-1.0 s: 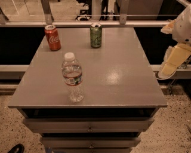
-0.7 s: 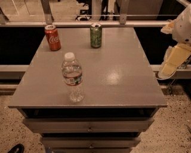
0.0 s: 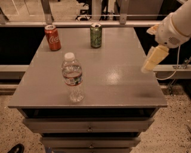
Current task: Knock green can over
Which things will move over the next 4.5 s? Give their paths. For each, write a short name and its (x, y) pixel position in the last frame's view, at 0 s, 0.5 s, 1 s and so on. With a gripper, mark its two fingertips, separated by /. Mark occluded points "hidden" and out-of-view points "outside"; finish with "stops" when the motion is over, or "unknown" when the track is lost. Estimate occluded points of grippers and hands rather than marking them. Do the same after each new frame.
green soda can: (96, 36) (96, 36) (96, 36) (96, 36) (96, 36) (96, 36) (95, 36) (87, 38) (71, 44) (70, 46)
robot gripper: (144, 71)/(147, 31) (127, 61)/(135, 28) (115, 54)/(124, 27) (103, 48)/(112, 27) (95, 47)/(104, 27) (90, 48)/(98, 28) (87, 48)/(95, 28) (86, 48)/(90, 27) (84, 47)/(86, 26) (83, 48)/(84, 25)

